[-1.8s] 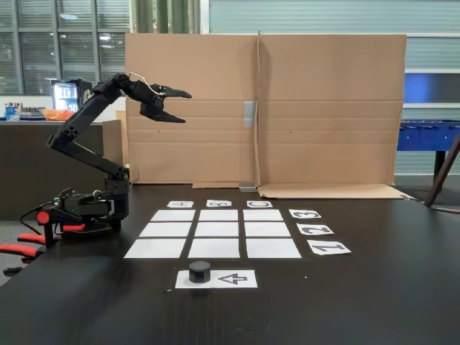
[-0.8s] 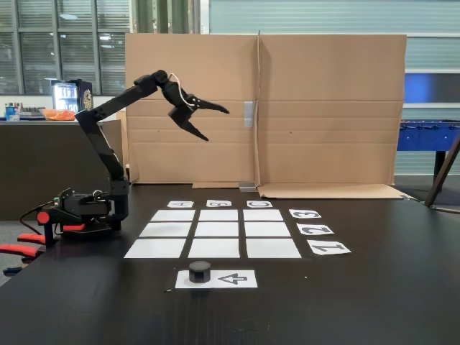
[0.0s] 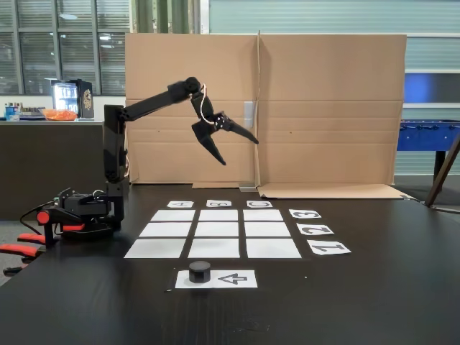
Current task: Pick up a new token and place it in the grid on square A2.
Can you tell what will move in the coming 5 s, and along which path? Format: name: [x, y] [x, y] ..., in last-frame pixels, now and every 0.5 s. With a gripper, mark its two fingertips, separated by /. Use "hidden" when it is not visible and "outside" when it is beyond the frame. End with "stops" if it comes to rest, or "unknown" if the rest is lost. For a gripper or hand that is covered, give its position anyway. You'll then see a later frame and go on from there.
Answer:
black robot gripper: [225, 165]/[258, 143] [215, 185]/[250, 171] [205, 205]/[242, 198] [195, 225]/[234, 226] [193, 235]/[230, 237] [190, 246]/[226, 249] [188, 253]/[224, 255] [187, 259]/[222, 260] [190, 265]/[222, 269] [189, 269]/[220, 274] [188, 271]/[215, 277]

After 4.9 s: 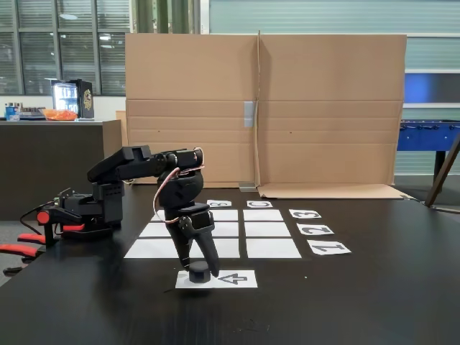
black cylindrical token: [200, 272] [200, 272] [200, 272] [200, 272] [199, 271] [199, 266] [206, 250] [213, 219] [211, 198] [197, 184] [181, 184]
black robot gripper: [188, 271]/[216, 277] [188, 271]/[213, 277] [188, 271]/[210, 277] [188, 272]/[207, 277] [189, 271]/[206, 276] [191, 264]/[208, 270] [197, 249]/[214, 253] [204, 219]/[222, 222] [201, 198]/[220, 197] [189, 185]/[207, 182] [175, 187]/[189, 182]

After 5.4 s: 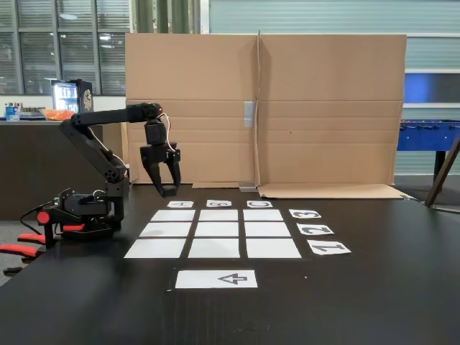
black cylindrical token: [169, 191] [164, 200] [163, 206] [162, 213] [161, 219] [161, 224] stops
black robot gripper: [163, 197]/[176, 190] [157, 205]/[170, 198] [157, 211]/[170, 204] [157, 219]/[169, 211] [156, 225]/[169, 217] [156, 230]/[169, 222] [157, 231]/[170, 223] [158, 231]/[173, 223] [158, 229]/[178, 218] [162, 218]/[184, 207] [181, 193]/[202, 178]

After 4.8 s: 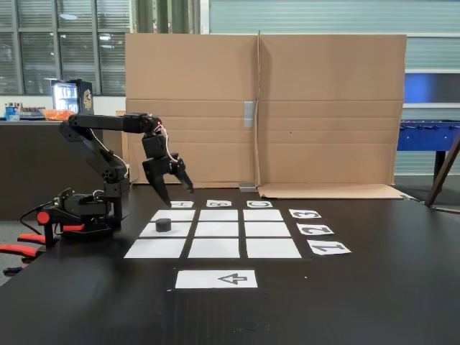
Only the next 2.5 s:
black robot gripper: [170, 207]/[193, 193] [198, 172]/[217, 156] [218, 148]/[235, 128] [219, 142]/[235, 121] [220, 136]/[235, 114] [221, 130]/[235, 106]

